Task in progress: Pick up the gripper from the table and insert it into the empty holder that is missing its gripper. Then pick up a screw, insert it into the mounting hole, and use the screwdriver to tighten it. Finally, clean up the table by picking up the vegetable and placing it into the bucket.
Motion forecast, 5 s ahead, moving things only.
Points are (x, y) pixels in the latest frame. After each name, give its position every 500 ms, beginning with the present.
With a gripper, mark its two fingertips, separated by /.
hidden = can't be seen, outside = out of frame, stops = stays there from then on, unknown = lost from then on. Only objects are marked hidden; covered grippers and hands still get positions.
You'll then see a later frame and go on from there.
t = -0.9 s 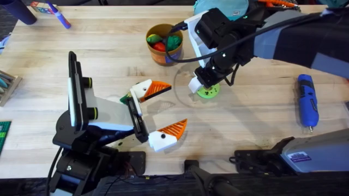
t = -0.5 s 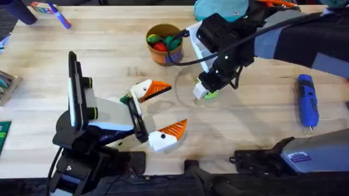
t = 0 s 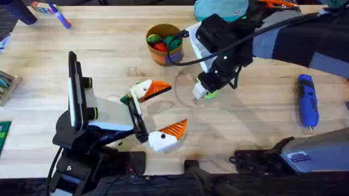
robot's right gripper: (204, 94)/(214, 88) (203, 93)/(212, 88) (203, 94)/(212, 88) (206, 94)/(211, 90) (209, 92)/(209, 92) (202, 95)/(214, 88) (203, 93)/(222, 80) (198, 105)/(217, 94) (198, 101)/(213, 93) (203, 97)/(211, 94) (206, 97)/(211, 95)

